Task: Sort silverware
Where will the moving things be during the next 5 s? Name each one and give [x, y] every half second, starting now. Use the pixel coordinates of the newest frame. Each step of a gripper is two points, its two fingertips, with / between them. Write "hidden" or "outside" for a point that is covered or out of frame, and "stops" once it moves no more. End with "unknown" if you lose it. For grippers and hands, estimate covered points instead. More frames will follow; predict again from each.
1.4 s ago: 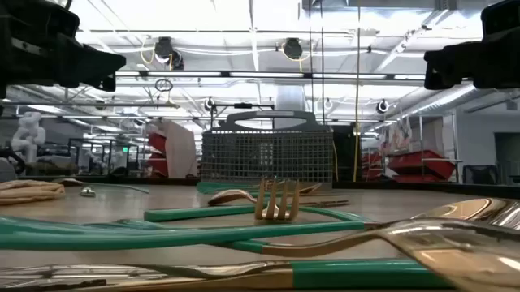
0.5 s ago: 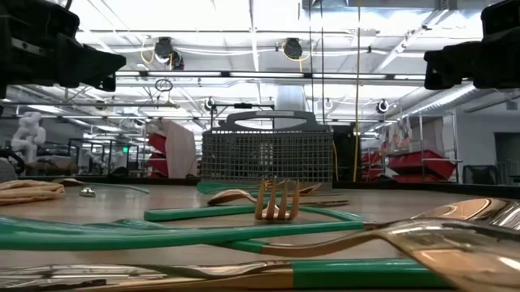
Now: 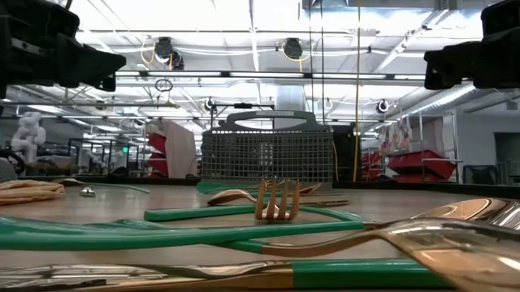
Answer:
robot's left gripper: [122, 63]/[121, 62] [122, 63]/[121, 62] [122, 63]/[121, 62] [125, 14]/[124, 13] outside [144, 44]/[144, 44] [163, 75]/[161, 73] [136, 128]/[132, 126] [108, 167]/[112, 168] [95, 168]/[91, 170] [102, 178]/[98, 181]
robot's right gripper: [444, 50]/[429, 54] [444, 50]/[429, 54] [445, 32]/[429, 40] [439, 27]/[424, 37] [437, 37]/[423, 45] [437, 37]/[423, 46] [429, 58]/[417, 65] [424, 64]/[413, 71] stops

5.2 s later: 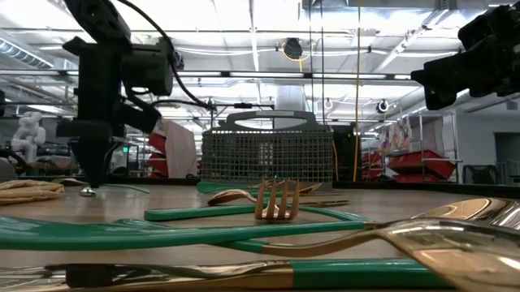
green-handled gold spoon: [100, 186] [99, 178] [115, 155] [182, 86] [196, 74] [210, 87] [210, 111] [212, 137] [215, 147] [217, 153] [217, 153]
robot's left gripper: [98, 183]/[94, 187] [92, 194]/[92, 194] [135, 161]/[135, 161] [197, 66]/[197, 67] [192, 82]/[192, 82] [213, 87]/[212, 87] [206, 108]/[206, 108] [207, 117]/[204, 118] [213, 119]/[207, 121] [227, 60]/[225, 66] [223, 23]/[225, 29]
robot's right gripper: [424, 67]/[413, 74] [424, 67]/[413, 74] [424, 67]/[413, 74] [424, 67]/[413, 74] [424, 67]/[413, 74] [424, 67]/[413, 74] [424, 67]/[413, 75] [423, 67]/[413, 75] [423, 67]/[413, 75] [392, 106]/[392, 106] [367, 126]/[367, 126]

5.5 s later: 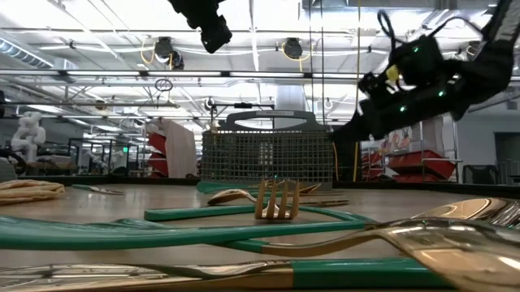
green-handled gold spoon: [217, 153] [215, 153] [213, 153] [213, 153] [213, 153] [213, 153] [212, 153] [208, 153] [202, 152] stops
gray cutlery basket: [267, 152] [265, 152] [263, 152] [262, 152] [262, 152] [262, 152] [262, 152] [258, 152] [251, 151] stops
robot's left gripper: [225, 35]/[228, 39] [235, 66]/[238, 68] [216, 114]/[220, 115] [220, 121]/[224, 122] [219, 139]/[222, 139] [219, 139]/[222, 139] [220, 139]/[224, 139] [231, 134]/[234, 134] [232, 130]/[234, 131] [253, 145]/[254, 147] [252, 175]/[253, 177]
robot's right gripper: [326, 139]/[326, 139] [294, 164]/[294, 164] [294, 164]/[294, 164] [297, 161]/[297, 161] [299, 159]/[299, 159] [292, 158]/[292, 158] [296, 162]/[296, 162] [282, 149]/[283, 150] [309, 144]/[308, 146] [336, 165]/[332, 167] [356, 175]/[350, 177]

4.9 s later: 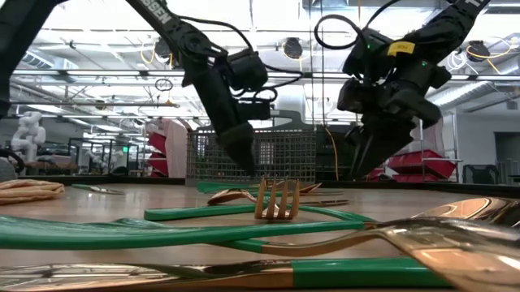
green-handled gold fork: [238, 187] [238, 187] [238, 184] [240, 163] [241, 96] [209, 87] [207, 103] [204, 120] [202, 135] [203, 147] [205, 150]
robot's left gripper: [250, 173]/[252, 175] [252, 189]/[254, 191] [254, 192]/[255, 193] [256, 172]/[257, 172] [267, 72]/[267, 72] [217, 75]/[217, 75] [212, 92]/[212, 92] [212, 111]/[212, 112] [213, 117]/[218, 118] [214, 117]/[219, 120] [217, 114]/[222, 116]
robot's right gripper: [356, 175]/[350, 177] [356, 174]/[350, 177] [355, 174]/[349, 176] [355, 174]/[350, 176] [356, 174]/[350, 177] [353, 173]/[347, 175] [347, 169]/[342, 171] [347, 168]/[342, 171] [348, 168]/[342, 171] [352, 166]/[345, 170] [353, 166]/[346, 170]

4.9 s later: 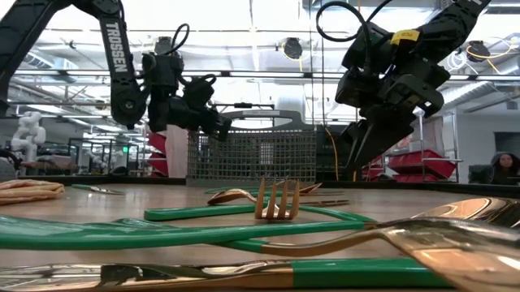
green-handled gold utensil: [263, 190] [263, 190] [263, 190] [263, 190] [263, 190] [263, 190] [260, 190] [259, 190] [246, 190] [237, 190] [237, 190]
robot's left gripper: [215, 118]/[221, 120] [219, 104]/[225, 106] [217, 22]/[222, 20] outside outside outside outside outside outside outside outside
robot's right gripper: [353, 166]/[346, 170] [352, 165]/[345, 169] [315, 151]/[314, 152] [322, 160]/[324, 162] [321, 162]/[321, 161] [315, 183]/[316, 181] [310, 194]/[312, 191] [306, 190]/[308, 188] [308, 191]/[309, 190] [296, 180]/[296, 180] [273, 156]/[270, 151]

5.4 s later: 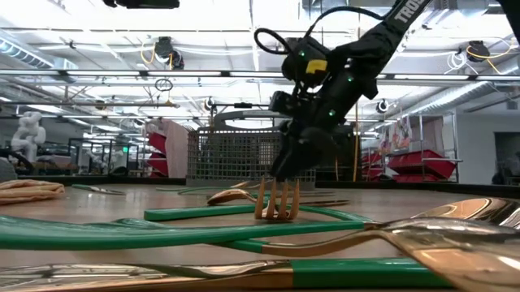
green-handled gold utensil: [237, 190] [239, 186] [243, 178] [247, 169] [258, 117] [255, 91] [239, 104] [235, 112] [231, 119] [223, 136] [216, 147]
robot's left gripper: [174, 4]/[178, 3] [174, 6]/[178, 5] [173, 6]/[178, 5] [174, 9]/[178, 8] [173, 10]/[177, 10] [166, 22]/[171, 23] [164, 27]/[169, 29] [161, 37]/[166, 39] stops
robot's right gripper: [271, 179]/[267, 173] [271, 180]/[268, 173] [271, 192]/[271, 189] [276, 169]/[276, 169] [290, 85]/[290, 85] [270, 79]/[270, 79] [253, 89]/[253, 89] [249, 94]/[249, 94] [246, 100]/[244, 95] [238, 89]/[236, 76] [243, 92]/[241, 78]

